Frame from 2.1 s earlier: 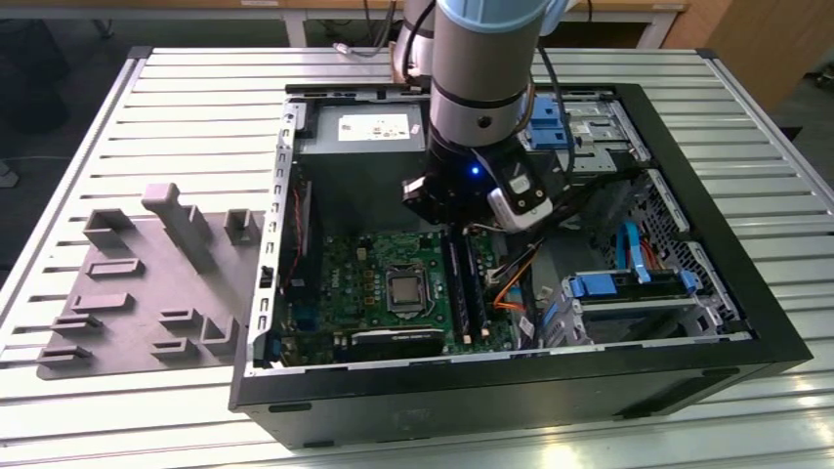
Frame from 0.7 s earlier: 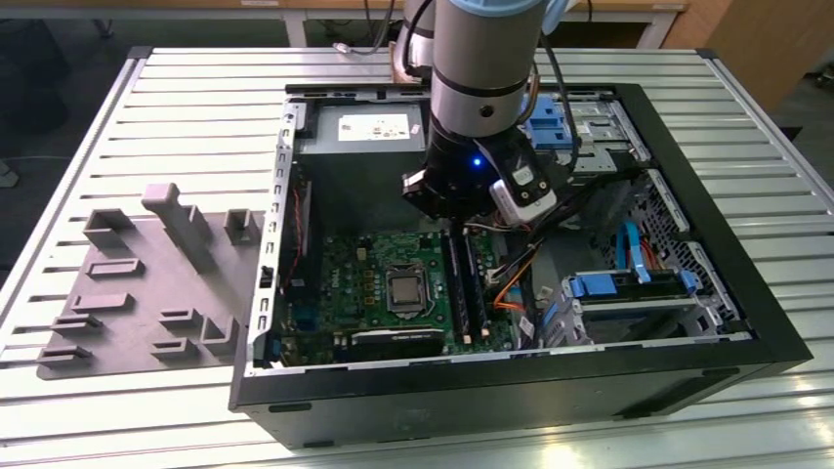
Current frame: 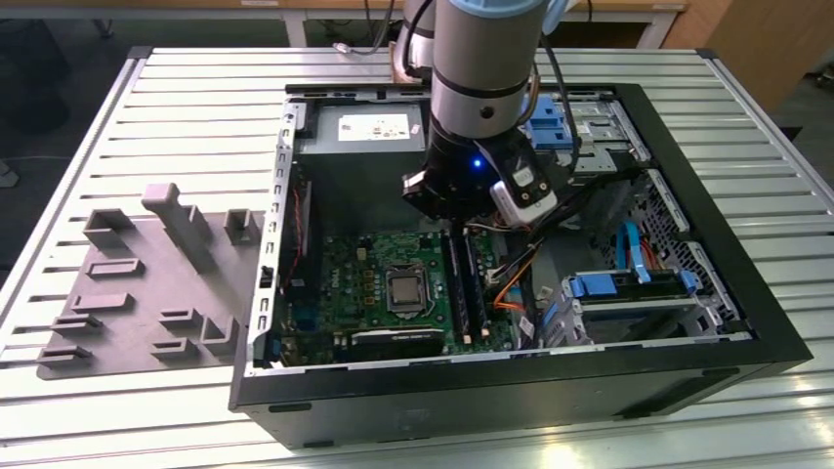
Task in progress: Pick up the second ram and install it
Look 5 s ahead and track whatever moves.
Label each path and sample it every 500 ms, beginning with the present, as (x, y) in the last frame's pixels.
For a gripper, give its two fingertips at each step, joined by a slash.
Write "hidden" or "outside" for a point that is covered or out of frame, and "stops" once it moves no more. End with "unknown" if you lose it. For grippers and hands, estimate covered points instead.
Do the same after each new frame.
gripper: (457, 236)/(456, 236) (457, 240)/(457, 240) (458, 243)/(457, 243) (458, 244)/(457, 244) (458, 245)/(458, 245) (458, 246)/(458, 246) (458, 247)/(458, 247) (459, 249)/(458, 249) stops

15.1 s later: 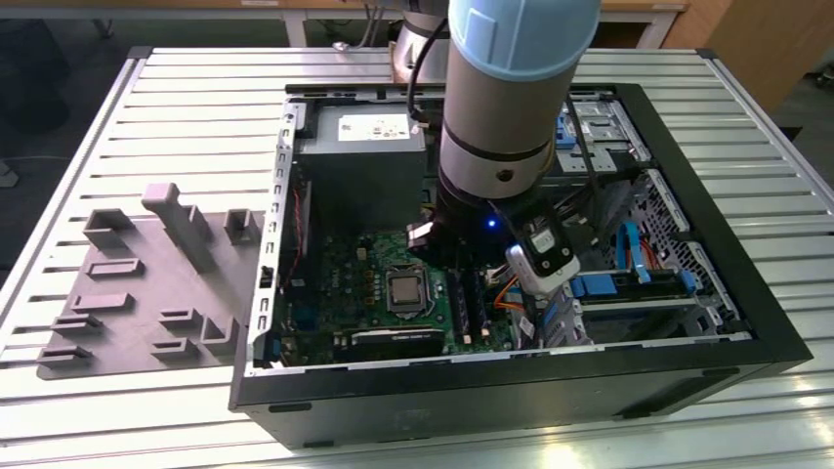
gripper: (465, 284)/(464, 284) (465, 286)/(465, 286) (466, 290)/(465, 290) (466, 293)/(466, 293) (466, 296)/(466, 296) stops

